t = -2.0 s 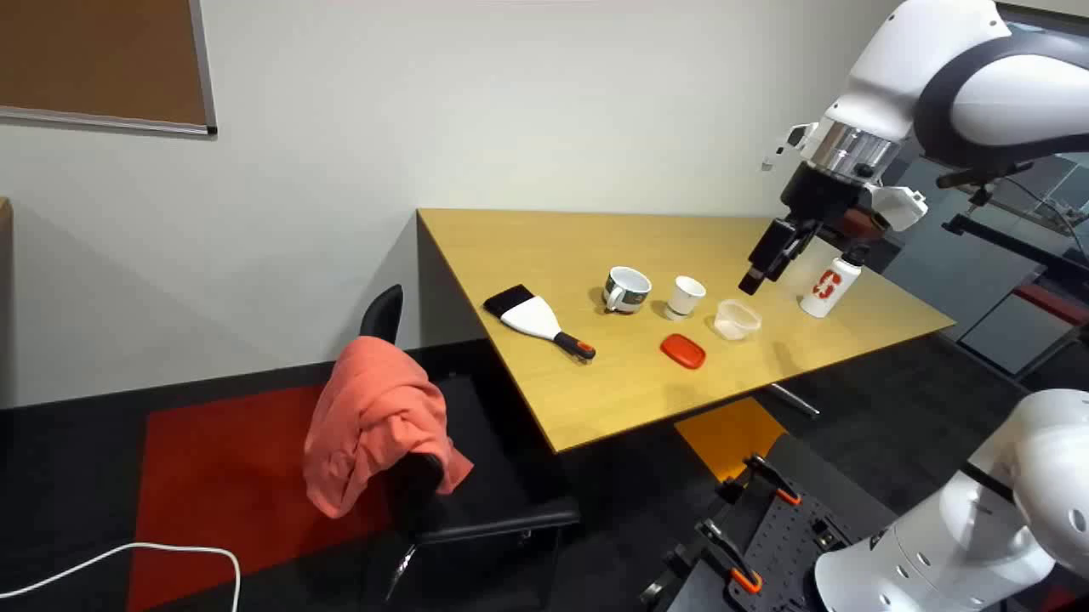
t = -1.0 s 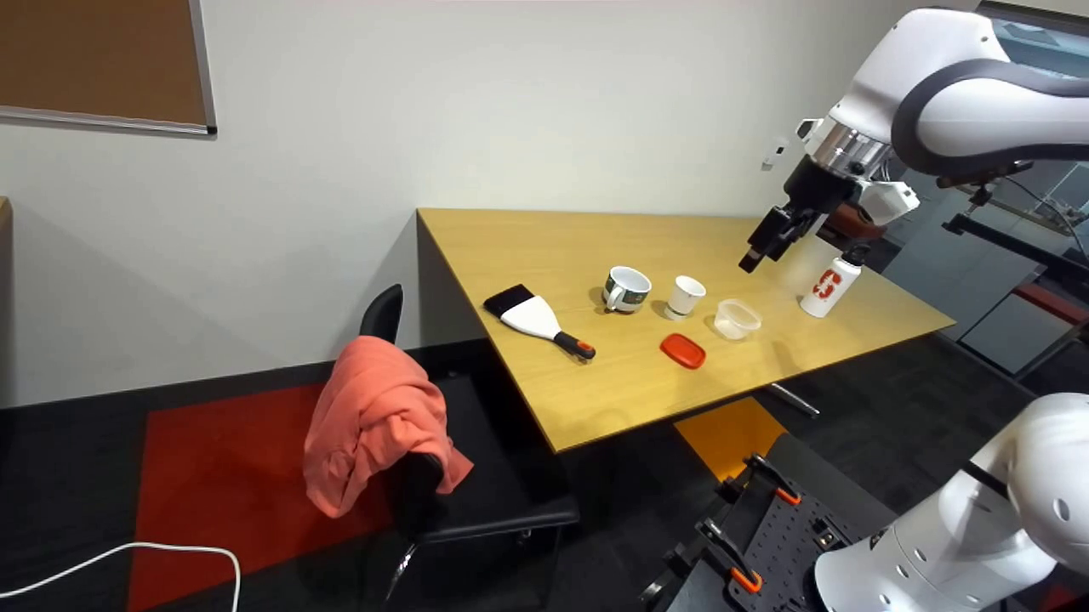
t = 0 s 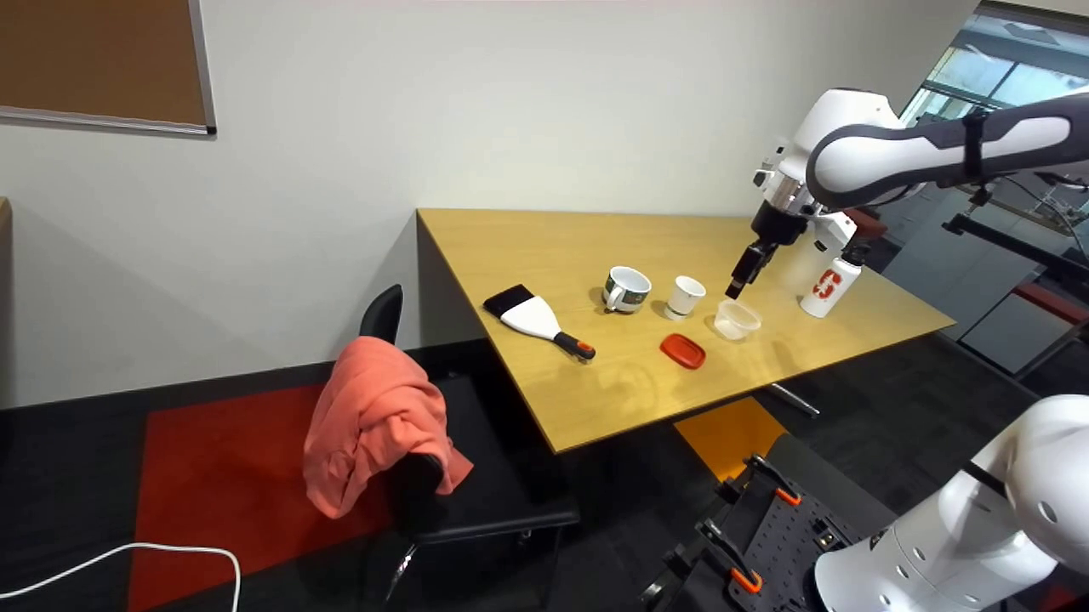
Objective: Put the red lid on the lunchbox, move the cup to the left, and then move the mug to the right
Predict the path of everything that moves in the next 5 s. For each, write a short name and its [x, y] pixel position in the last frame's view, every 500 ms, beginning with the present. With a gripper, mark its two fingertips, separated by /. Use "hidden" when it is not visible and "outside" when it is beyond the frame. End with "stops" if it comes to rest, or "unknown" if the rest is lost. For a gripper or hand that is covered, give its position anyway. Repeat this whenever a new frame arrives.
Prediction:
gripper: [745, 281]/[730, 295] [733, 299]/[715, 311] [719, 324]/[699, 336] [717, 325]/[697, 338] [709, 323]/[691, 336] [697, 330]/[682, 345] [693, 340]/[678, 354] [679, 339]/[665, 354] [671, 348]/[657, 364] [677, 353]/[662, 369] [677, 357]/[669, 364]

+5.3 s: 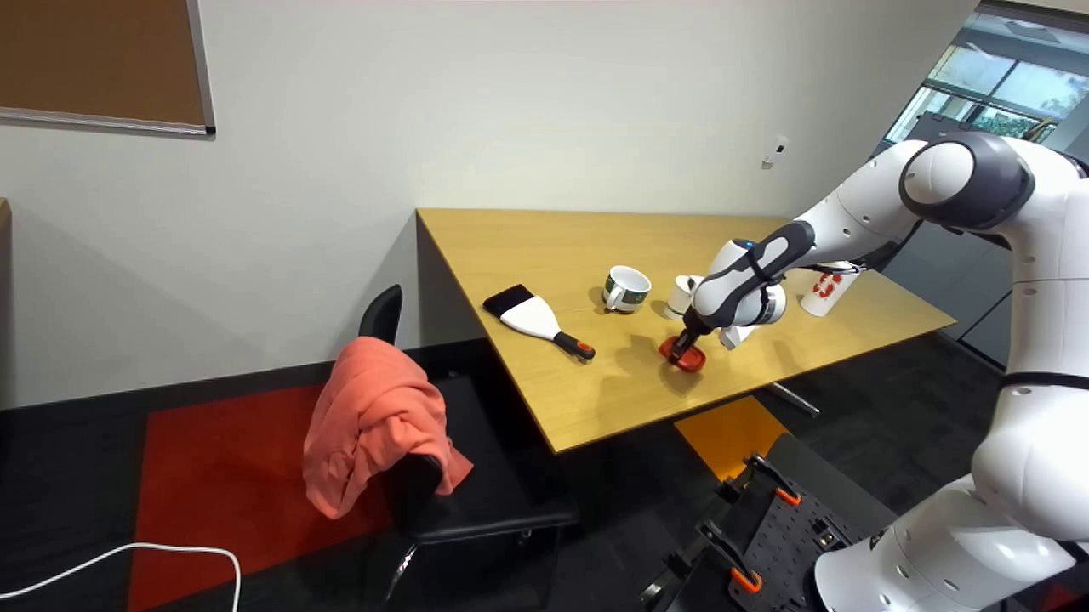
red lid: [682, 354] [709, 347] [735, 341] [747, 331] [750, 319] [753, 307] [753, 303] [752, 305] [750, 306] stops
gripper: [676, 359]/[674, 360] [687, 360]/[686, 361] [721, 348]/[719, 350] [746, 326]/[743, 327] [749, 302]/[747, 302] [747, 300]/[744, 300] [734, 303]/[732, 303] [732, 305]/[730, 306] stops

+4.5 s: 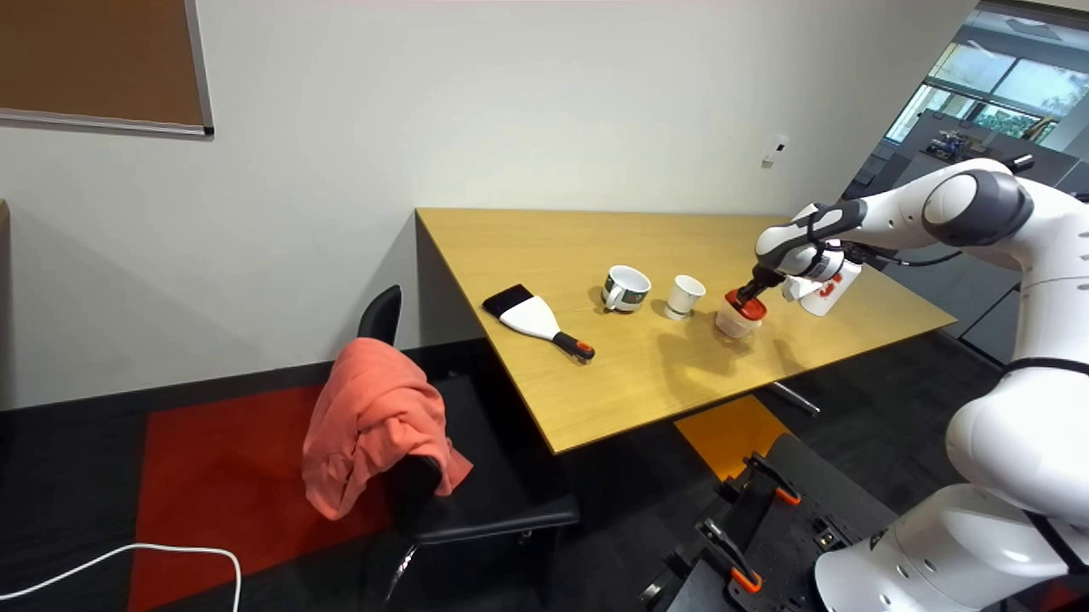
gripper: [739, 306]/[737, 307] [737, 310]/[736, 311] [733, 311]/[730, 313] [747, 304]/[735, 311] [754, 283]/[738, 294] [729, 271]/[716, 285] [716, 277]/[704, 291] [705, 283]/[694, 297] [699, 285]/[687, 299] [692, 286]/[680, 299] [686, 292]/[680, 299]

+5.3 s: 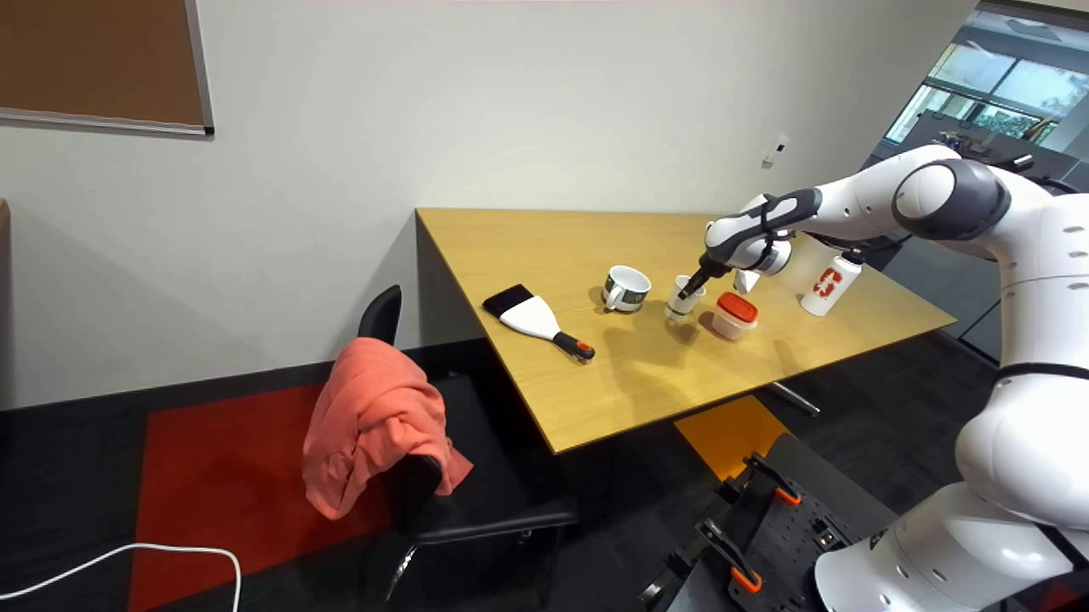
white cup: [686, 296] [684, 297] [679, 311] [658, 316] [636, 321] stops
gripper: [684, 295]/[682, 297] [682, 296]/[682, 297] [680, 310]/[680, 311] [662, 319]/[662, 320] [644, 324]/[644, 325] [641, 324]/[641, 325] [641, 327]/[642, 330] [642, 312]/[648, 332] [672, 260]/[670, 286] [687, 243]/[672, 259] [672, 263]/[649, 268]

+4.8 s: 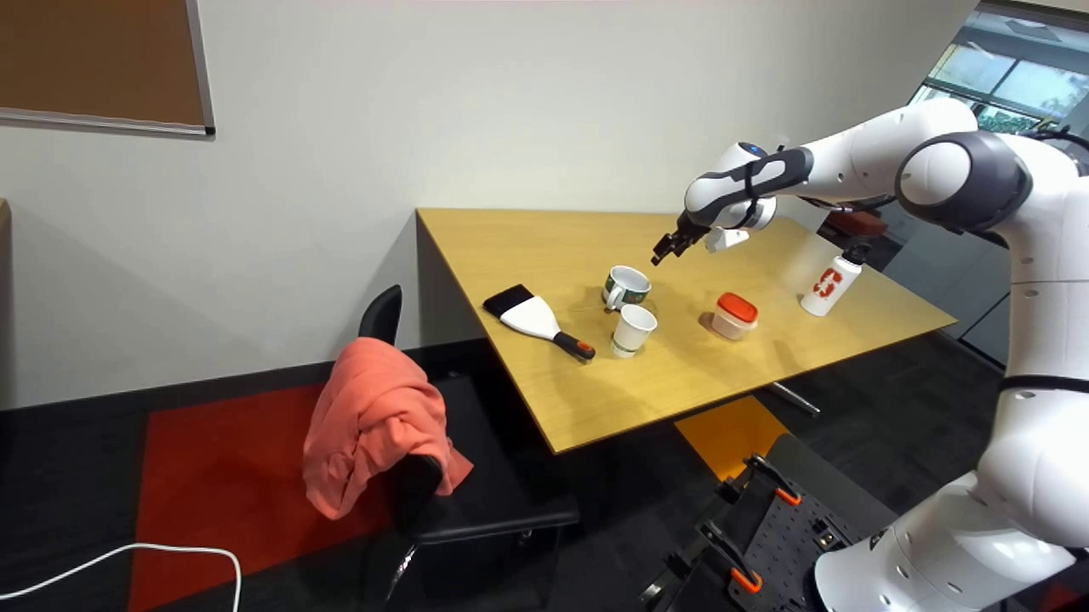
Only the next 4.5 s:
green and white mug: [626, 289] [626, 289] [626, 289] [627, 289] [635, 290] [643, 291] [665, 288] stops
gripper: [676, 254]/[656, 263] [666, 273]/[641, 274] [663, 287]/[637, 285] [657, 297]/[641, 296] [646, 296]/[643, 296] [661, 295]/[658, 295] [692, 293]/[689, 292] [690, 296]/[688, 295] [689, 289]/[679, 284] [705, 261]/[682, 255]

